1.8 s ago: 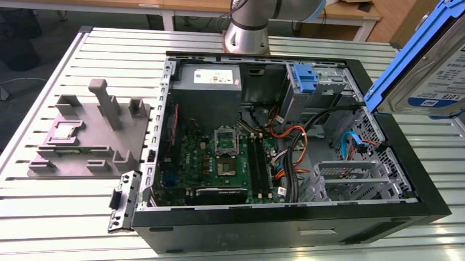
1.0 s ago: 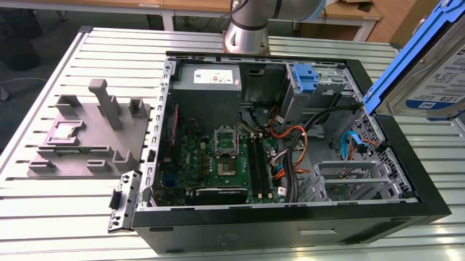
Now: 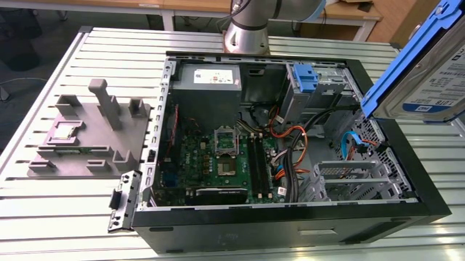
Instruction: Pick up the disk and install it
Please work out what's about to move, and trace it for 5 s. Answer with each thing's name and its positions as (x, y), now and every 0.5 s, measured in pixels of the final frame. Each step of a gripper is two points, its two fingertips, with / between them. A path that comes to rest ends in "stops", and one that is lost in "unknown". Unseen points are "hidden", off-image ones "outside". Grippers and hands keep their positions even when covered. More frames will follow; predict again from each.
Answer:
hard disk in blue caddy: (440, 67) (440, 69) (439, 70) (438, 71) (437, 73) (437, 74) (436, 74) (436, 75) (435, 77) stops

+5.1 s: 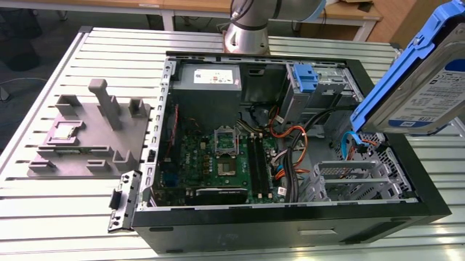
hard disk in blue caddy: (434, 79) (433, 80) (432, 82) (432, 83) (431, 86) (430, 89) (428, 92) (427, 93) (426, 94) (424, 97) (423, 98)
gripper: outside outside outside outside outside (464, 43)/outside (462, 47)/outside (461, 47)/outside (459, 50)/outside (456, 53)/outside (456, 53)/outside

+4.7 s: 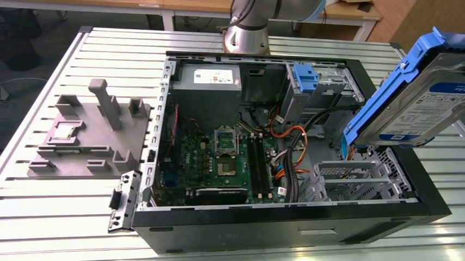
hard disk in blue caddy: (424, 97) (423, 98) (420, 101) (417, 105) (414, 107) (412, 110) (409, 113) (406, 116) (405, 117) (404, 119) (401, 121)
gripper: (456, 53)/outside (456, 53)/outside (451, 59)/outside (447, 64)/(461, 82) (444, 67)/(458, 85) (440, 71)/(454, 89) (437, 74)/(451, 92) (434, 78)/(447, 96) (433, 79)/(446, 96) (431, 81)/(444, 99) (429, 84)/(441, 101)

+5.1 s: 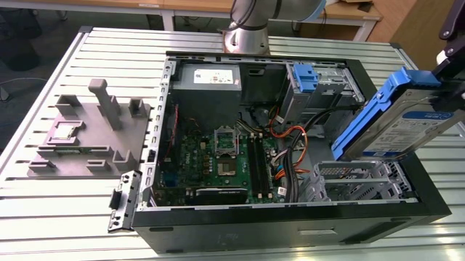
hard disk in blue caddy: (401, 121) (399, 124) (397, 126) (395, 129) (394, 131) (392, 133) (391, 136) (390, 136) stops
gripper: (428, 84)/(441, 102) (425, 88)/(437, 106) (423, 91)/(434, 108) (421, 94)/(432, 111) (419, 96)/(430, 114) (417, 100)/(428, 117) (416, 102)/(427, 120) (414, 105)/(425, 122) (414, 105)/(424, 123) (413, 106)/(424, 123) (411, 108)/(421, 125)

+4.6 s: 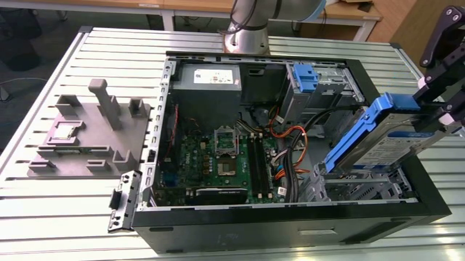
hard disk in blue caddy: (389, 138) (388, 140) (387, 141) (386, 141) (385, 142) (384, 142) (384, 143) stops
gripper: (413, 106)/(423, 123) (410, 109)/(420, 126) (410, 109)/(420, 126) (409, 110)/(419, 128) (408, 111)/(418, 128) (408, 111)/(418, 129) (407, 112)/(417, 129) (407, 112)/(417, 129) (407, 113)/(416, 130) (406, 114)/(415, 131) (404, 115)/(413, 133)

